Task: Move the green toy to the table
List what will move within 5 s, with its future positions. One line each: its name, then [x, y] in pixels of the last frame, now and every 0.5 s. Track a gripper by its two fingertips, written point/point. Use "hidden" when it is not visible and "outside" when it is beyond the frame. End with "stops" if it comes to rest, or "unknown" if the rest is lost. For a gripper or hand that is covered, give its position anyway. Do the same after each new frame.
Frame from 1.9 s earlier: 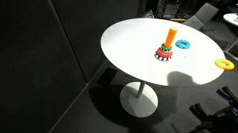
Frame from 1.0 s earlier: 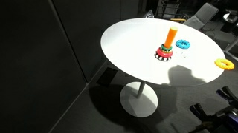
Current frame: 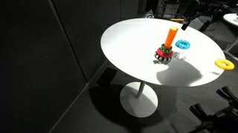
gripper: [201, 31]/[184, 29] [200, 32]/[183, 30] [193, 35]/[178, 33] [187, 41]/[173, 40] [183, 43]/[169, 44] [179, 45]/[167, 46] [177, 46]/[165, 47] [175, 46]/[163, 48] [171, 47]/[163, 48] [169, 44]/[163, 45] [169, 42]/[163, 43]

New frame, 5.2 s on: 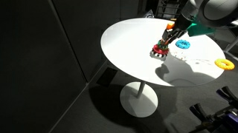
green ring: [163, 44] [163, 45] [164, 46] [164, 46] [164, 46] [164, 46] [164, 46] [164, 45] [164, 45] [164, 38] [164, 24]
gripper: [169, 42]/[163, 43] [169, 44]/[163, 45] [173, 43]/[162, 44] [173, 43]/[161, 45] [173, 43]/[162, 45] [173, 44]/[162, 46] [172, 45]/[162, 47] [170, 46]/[162, 48] [169, 45]/[162, 47] [169, 41]/[162, 43] [169, 28]/[161, 28]

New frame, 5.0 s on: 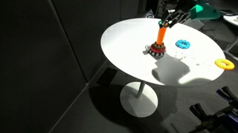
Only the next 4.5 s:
green ring: [164, 24] [168, 8] [179, 13] [189, 22] [193, 30] [192, 38] [186, 44] [175, 62] [175, 65] [175, 65]
gripper: [169, 28]/[161, 28] [173, 13]/[165, 12] [186, 17]/[176, 17] [196, 26]/[186, 25] [199, 32]/[189, 32] [196, 40]/[186, 40] [192, 46]/[183, 47] [195, 48]/[181, 49] [196, 48]/[182, 48] [200, 44]/[185, 45]

